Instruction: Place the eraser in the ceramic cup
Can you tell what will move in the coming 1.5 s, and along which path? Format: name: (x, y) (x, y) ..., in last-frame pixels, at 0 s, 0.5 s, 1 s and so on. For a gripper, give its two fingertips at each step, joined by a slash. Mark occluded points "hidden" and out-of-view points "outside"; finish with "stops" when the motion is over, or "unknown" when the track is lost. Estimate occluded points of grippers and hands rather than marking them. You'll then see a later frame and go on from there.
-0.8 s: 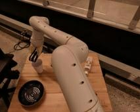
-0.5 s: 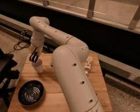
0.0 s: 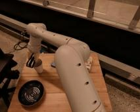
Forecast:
robot's right gripper: (33, 61)/(32, 61) (34, 62)/(33, 62) (35, 62)/(34, 61) (39, 63)/(30, 60)

